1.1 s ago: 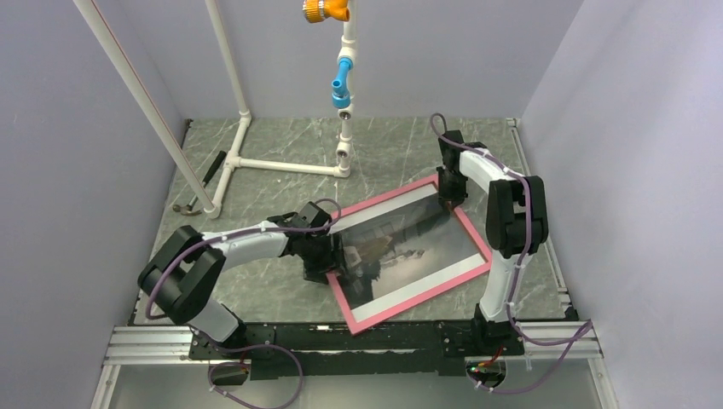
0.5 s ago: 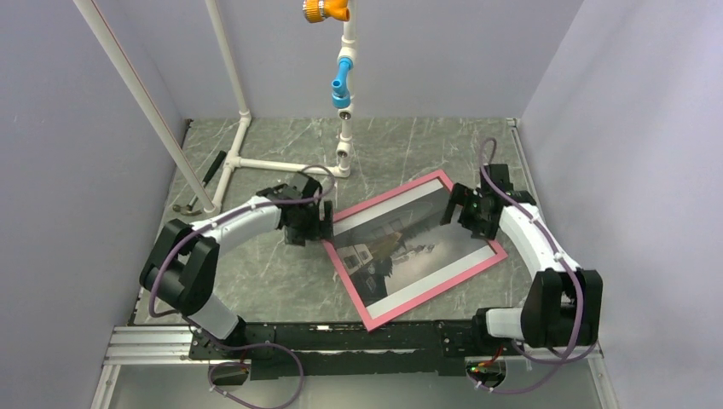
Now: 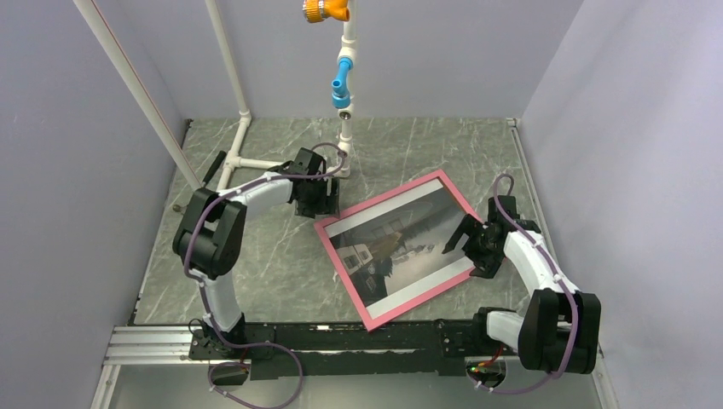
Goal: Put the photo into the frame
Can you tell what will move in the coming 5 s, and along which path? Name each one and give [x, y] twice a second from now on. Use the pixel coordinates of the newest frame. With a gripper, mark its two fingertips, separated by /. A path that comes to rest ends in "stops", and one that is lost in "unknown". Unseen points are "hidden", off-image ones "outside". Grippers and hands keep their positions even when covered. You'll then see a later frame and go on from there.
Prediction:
pink picture frame with photo: [408, 245] [408, 245] [410, 246] [409, 236] [418, 228] [431, 222] stops
robot's left gripper: [316, 216]/[339, 216] [323, 220]/[344, 219] [324, 221]/[344, 221] [333, 234]/[351, 235] [361, 250]/[381, 251] [398, 272]/[419, 274] [370, 258]/[398, 268] [375, 186]/[400, 203] [382, 157]/[404, 176] [368, 161]/[390, 175] [369, 180]/[389, 191]
robot's right gripper: [445, 252]/[471, 272] [445, 253]/[470, 275] [442, 265]/[466, 288] [445, 238]/[469, 259] [444, 181]/[467, 198] [447, 173]/[473, 185] [453, 177]/[482, 187] [465, 212]/[494, 230] [452, 256]/[478, 278] [453, 263]/[476, 289] [463, 252]/[484, 277]

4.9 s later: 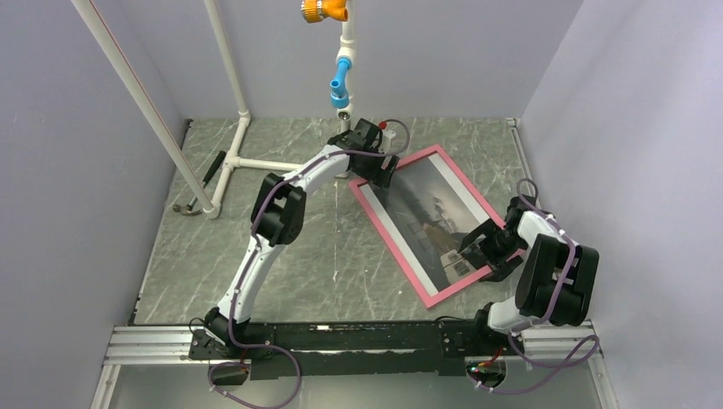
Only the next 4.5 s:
robot's left gripper: [369, 177]/[389, 188] [364, 210]/[386, 222] [363, 258]/[387, 268] [356, 268]/[384, 276] [307, 208]/[333, 208] [242, 208]/[275, 207] [224, 216]/[257, 214] [217, 202]/[249, 198] stops
robot's right gripper: [461, 253]/[481, 279] [489, 235]/[511, 258] [488, 208]/[512, 227] [483, 204]/[509, 223] [472, 215]/[498, 234] [473, 217]/[500, 231] [473, 207]/[501, 218] [463, 198]/[494, 204] stops

